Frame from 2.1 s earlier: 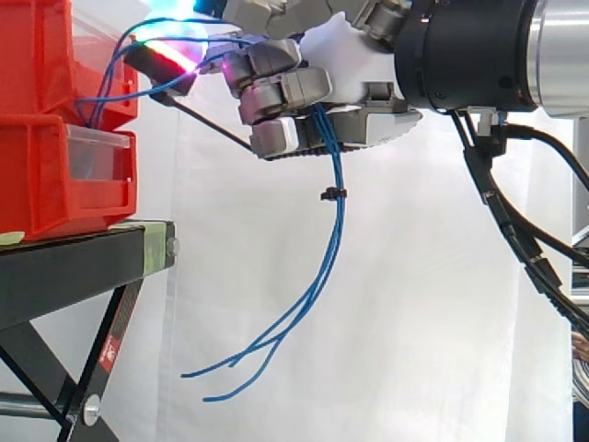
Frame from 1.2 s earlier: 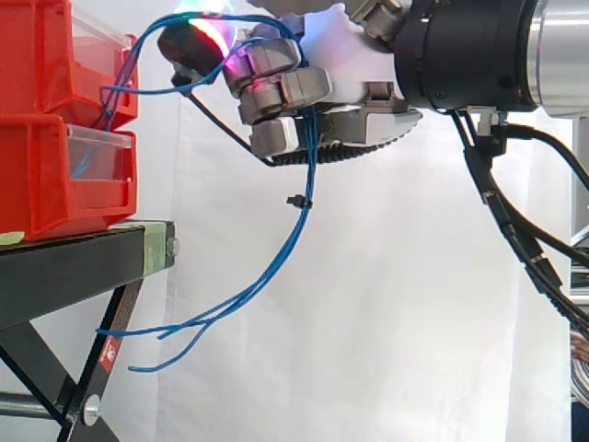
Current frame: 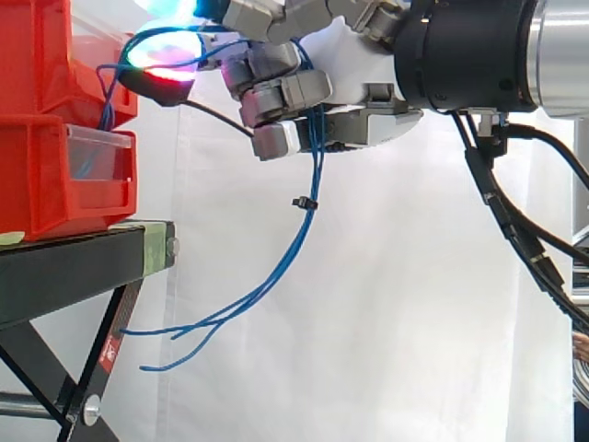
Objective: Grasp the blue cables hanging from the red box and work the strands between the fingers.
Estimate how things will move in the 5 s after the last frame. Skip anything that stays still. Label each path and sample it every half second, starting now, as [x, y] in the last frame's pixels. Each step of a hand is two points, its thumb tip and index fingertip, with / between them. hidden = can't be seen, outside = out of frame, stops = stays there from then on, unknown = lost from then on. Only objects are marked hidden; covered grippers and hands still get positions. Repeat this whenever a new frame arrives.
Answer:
blue cable bundle: [317, 180] [323, 185] [325, 187] [330, 182] [333, 182] [333, 186] [329, 199] [331, 202] [334, 203] stops
five-fingered robot hand: [149, 7]/[144, 50] [140, 9]/[145, 59] [117, 17]/[144, 66] [99, 31]/[137, 74] [98, 32]/[132, 75] [93, 38]/[113, 80] [92, 46]/[116, 86] [89, 51]/[116, 90] [90, 44]/[125, 84] [91, 47]/[127, 87] [92, 53]/[127, 92]

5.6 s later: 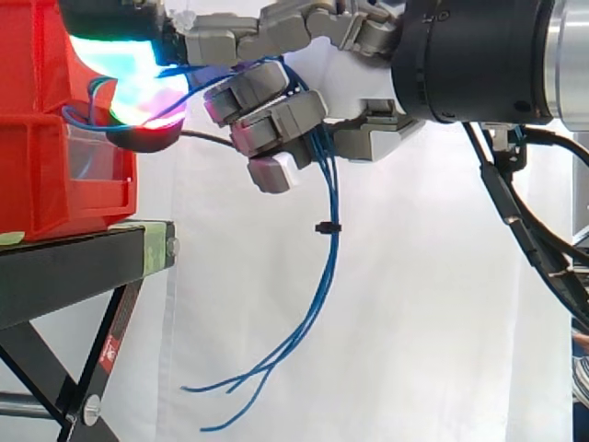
blue cable bundle: [335, 206] [335, 207] [347, 204] [345, 205] [341, 207] [327, 212] [317, 213] [317, 217] stops
five-fingered robot hand: [94, 61]/[127, 98] [91, 59]/[130, 93] [106, 91]/[114, 118] [98, 82]/[117, 112] [99, 79]/[122, 108] [107, 43]/[116, 81] [115, 9]/[112, 54] [138, 0]/[99, 55] [125, 14]/[106, 61] [111, 28]/[113, 66] [98, 42]/[120, 72]

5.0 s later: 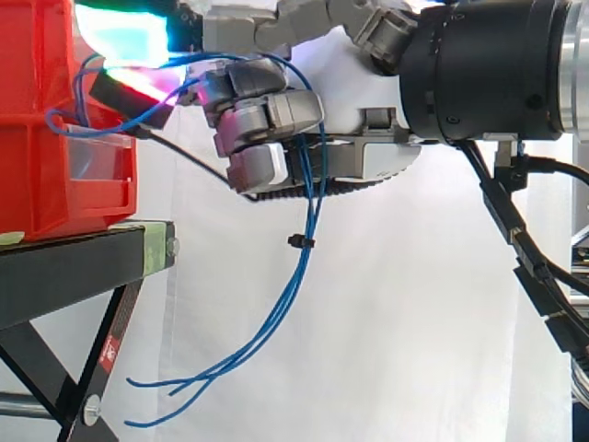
blue cable bundle: [312, 218] [319, 214] [324, 211] [323, 211] [321, 209] [320, 208] [319, 208] [321, 208] [321, 208] [323, 208] [329, 206]
five-fingered robot hand: [98, 42]/[120, 72] [100, 29]/[114, 61] [109, 16]/[111, 54] [127, 6]/[113, 51] [136, 0]/[118, 46] [132, 0]/[127, 37] [133, 0]/[129, 34] [125, 0]/[109, 39] [101, 24]/[96, 55] [99, 46]/[107, 52] [123, 7]/[96, 63]

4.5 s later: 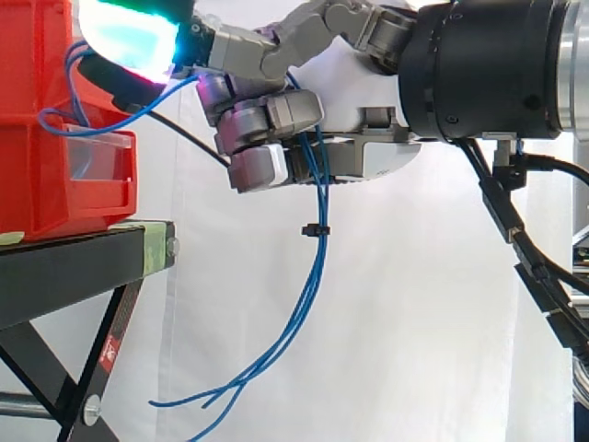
blue cable bundle: [323, 208] [329, 206] [329, 209] [335, 209] [331, 204] [320, 183] [323, 133] [374, 77] [403, 81] [385, 90] [344, 41]
five-fingered robot hand: [99, 46]/[107, 52] [123, 7]/[96, 63] [133, 0]/[99, 61] [147, 0]/[112, 64] [144, 7]/[126, 52] [131, 7]/[120, 33] [129, 0]/[118, 4] [175, 0]/[167, 0] [209, 0]/[202, 0] [212, 0]/[204, 0] outside

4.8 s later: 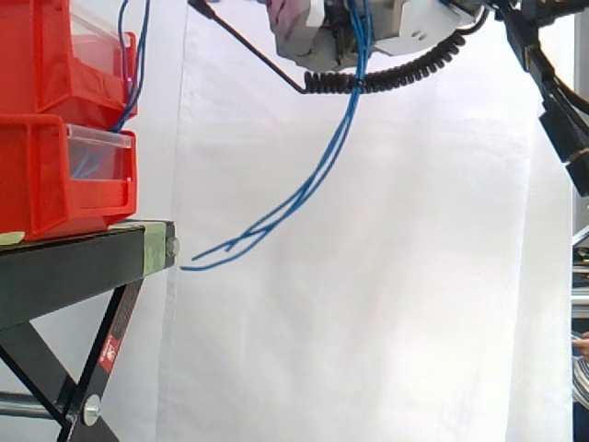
blue cable bundle: [362, 64] [318, 5] [381, 7] [409, 133] [381, 201] [377, 214] [397, 228] [403, 232] stops
five-fingered robot hand: outside outside outside [210, 18]/[223, 57] [183, 41]/[195, 81] [174, 55]/[188, 95] [186, 87]/[203, 124] [191, 96]/[209, 133] stops

